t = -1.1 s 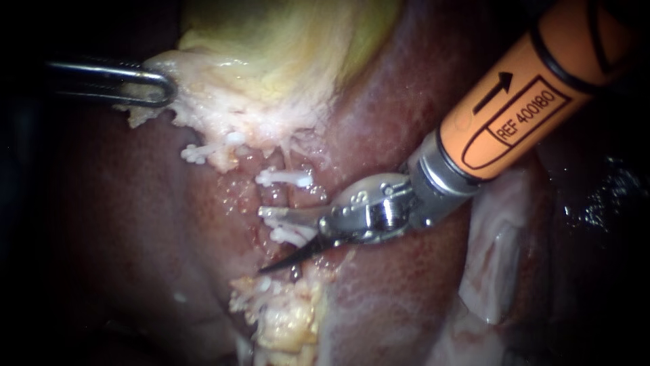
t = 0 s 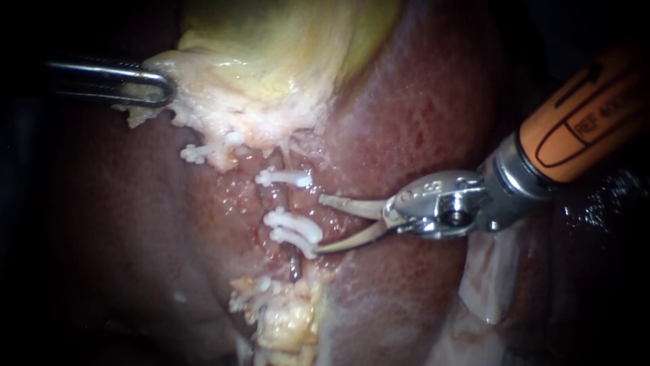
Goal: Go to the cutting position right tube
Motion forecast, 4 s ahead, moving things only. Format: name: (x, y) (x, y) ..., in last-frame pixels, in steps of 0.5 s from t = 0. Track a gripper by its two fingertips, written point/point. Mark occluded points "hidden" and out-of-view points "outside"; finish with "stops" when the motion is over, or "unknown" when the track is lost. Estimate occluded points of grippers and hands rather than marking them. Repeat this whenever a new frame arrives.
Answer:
thin tissue tube with three white clips: (288, 210) (288, 210) (288, 210) (288, 210) (288, 211) (287, 213) (286, 215) (283, 223) (281, 228)
right gripper: (319, 198)/(313, 251) (312, 188)/(303, 237) (304, 184)/(293, 229) (295, 188)/(282, 232) (279, 193)/(269, 240) (250, 196)/(250, 245) (230, 200)/(235, 249) (217, 216)/(226, 268) (210, 226)/(222, 281)

